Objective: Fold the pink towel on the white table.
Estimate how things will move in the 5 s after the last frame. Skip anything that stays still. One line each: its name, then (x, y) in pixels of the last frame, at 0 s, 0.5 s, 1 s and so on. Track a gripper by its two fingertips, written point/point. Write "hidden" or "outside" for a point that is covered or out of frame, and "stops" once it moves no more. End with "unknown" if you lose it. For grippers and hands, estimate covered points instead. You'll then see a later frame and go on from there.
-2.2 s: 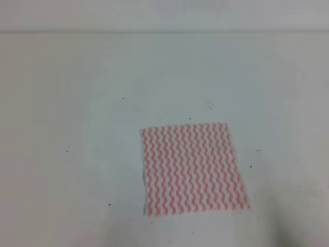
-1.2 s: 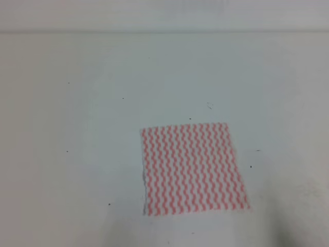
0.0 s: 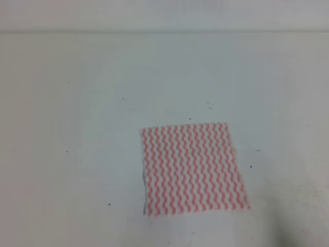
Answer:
robot's left gripper: outside outside outside outside outside outside (66, 164)/(66, 164) (85, 159)/(85, 159) (86, 167)/(86, 167) (86, 169)/(86, 169) (86, 171)/(86, 171)
robot's right gripper: outside outside outside outside outside outside (324, 176)/(324, 176) (284, 185)/(284, 185) (253, 197)/(253, 197) (236, 198)/(238, 198) (240, 200)/(256, 203)

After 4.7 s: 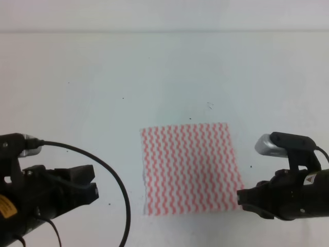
pink zigzag towel: (191, 169) (191, 169) (191, 169) (191, 169) (191, 169) (190, 169) (188, 167) (186, 164) (186, 161) stops
robot's left gripper: (86, 171)/(86, 171) (86, 171)/(86, 171) (86, 171)/(86, 171) (86, 169)/(86, 169) (86, 168)/(86, 168) (86, 159)/(87, 159) (103, 145)/(103, 145) (140, 151)/(152, 165) (151, 161)/(174, 199) (149, 181)/(169, 219) (143, 192)/(161, 230)
robot's right gripper: (240, 201)/(247, 202) (237, 200)/(258, 205) (232, 205)/(260, 211) (232, 206)/(257, 213) (237, 210)/(251, 215) (243, 210)/(244, 211) (233, 188)/(234, 188) (225, 167)/(226, 167) (220, 157)/(220, 158) stops

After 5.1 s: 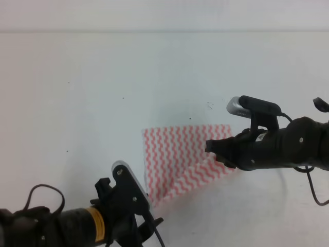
pink zigzag towel: (185, 159) (185, 160) (185, 160) (185, 159) (186, 158) (187, 157) (189, 152) (190, 151) (191, 148) stops
robot's left gripper: (143, 194)/(160, 232) (141, 208)/(152, 239) (138, 216)/(145, 236) (146, 219)/(147, 221) (154, 200)/(154, 200) (154, 181)/(154, 181) (150, 167)/(150, 167) (155, 154)/(155, 154) (152, 147)/(152, 147) (141, 133)/(141, 134) (153, 122)/(153, 122)
robot's right gripper: (219, 157)/(220, 157) (219, 158)/(220, 158) (219, 158)/(220, 158) (219, 158)/(220, 158) (219, 158)/(220, 158) (220, 155)/(220, 155) (221, 147)/(221, 148) (222, 139)/(223, 139) (232, 136)/(233, 136) (233, 139)/(234, 139) (233, 139)/(233, 139)

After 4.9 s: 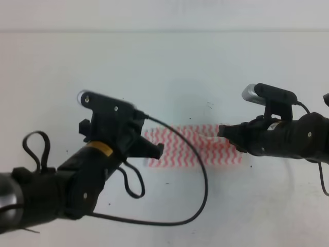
robot's left gripper: (149, 123)/(150, 123) (151, 111)/(152, 111) (151, 114)/(161, 117) (149, 118)/(166, 121) (147, 125)/(161, 127) (150, 129)/(165, 131) (149, 129)/(163, 132) (152, 131)/(160, 133) (156, 130)/(157, 130) (156, 126)/(156, 126) (154, 126)/(154, 126)

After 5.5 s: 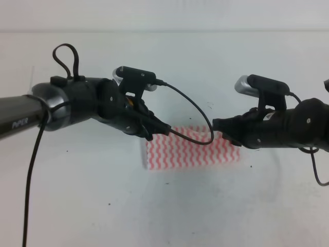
robot's left gripper: (147, 125)/(148, 125) (145, 125)/(145, 125) (143, 124)/(143, 124) (154, 125)/(154, 125) (167, 140)/(167, 140) (167, 142)/(167, 142) (168, 130)/(168, 130) (165, 129)/(165, 129) (163, 139)/(163, 140) (167, 142)/(167, 143) (168, 154)/(169, 154)
robot's right gripper: (226, 134)/(227, 135) (223, 131)/(223, 131) (220, 129)/(221, 129) (220, 127)/(221, 127) (221, 126)/(221, 126) (215, 120)/(228, 123) (215, 115)/(231, 119) (219, 138)/(221, 139) (220, 156)/(221, 156) (220, 147)/(221, 147) (220, 145)/(221, 145)

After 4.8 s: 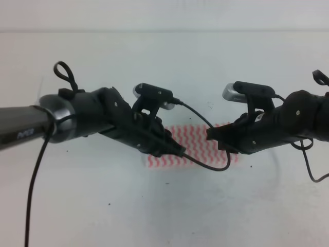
robot's left gripper: (169, 150)/(169, 150) (169, 139)/(169, 139) (154, 109)/(154, 109) (159, 119)/(159, 119) (158, 136)/(158, 136) (158, 143)/(158, 143) (158, 143)/(158, 143) (158, 144)/(158, 144) (159, 143)/(159, 143) (157, 145)/(157, 145) (156, 147)/(156, 147)
robot's right gripper: (220, 145)/(221, 145) (220, 145)/(221, 145) (218, 144)/(219, 144) (227, 137)/(227, 137) (224, 135)/(237, 138) (219, 132)/(241, 138) (218, 137)/(240, 143) (219, 145)/(240, 151) (220, 147)/(239, 152) (228, 156)/(235, 158) (229, 151)/(229, 151)

